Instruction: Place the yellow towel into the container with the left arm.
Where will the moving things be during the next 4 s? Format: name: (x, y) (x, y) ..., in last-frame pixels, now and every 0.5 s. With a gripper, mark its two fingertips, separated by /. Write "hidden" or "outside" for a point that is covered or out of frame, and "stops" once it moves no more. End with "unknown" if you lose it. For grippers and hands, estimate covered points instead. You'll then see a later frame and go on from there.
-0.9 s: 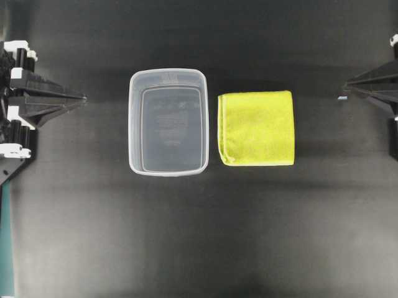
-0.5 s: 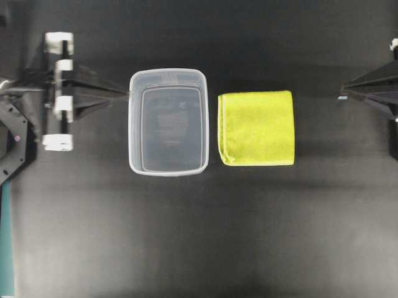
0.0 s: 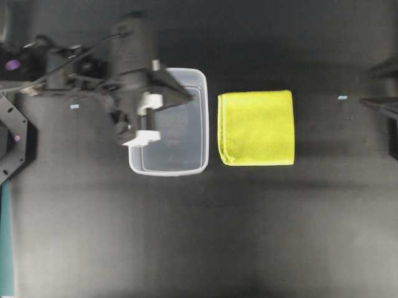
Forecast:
yellow towel: (256, 129) (256, 129) (256, 129) (257, 129) (251, 128) (208, 117) (173, 109) (170, 119) (170, 129)
robot's left gripper: (194, 93)/(194, 98) (237, 66)/(240, 114) (267, 82)/(267, 124) (260, 102)/(260, 138) (265, 118)/(264, 124) (217, 86)/(217, 94) (171, 97)/(171, 104) (163, 102)/(163, 111) (172, 83)/(171, 126)
robot's right gripper: (365, 103)/(364, 68) (383, 104)/(381, 57) (387, 103)/(384, 56) (388, 103)/(385, 56) (392, 101)/(389, 54) (397, 100)/(393, 52) (397, 104)/(393, 56) stops

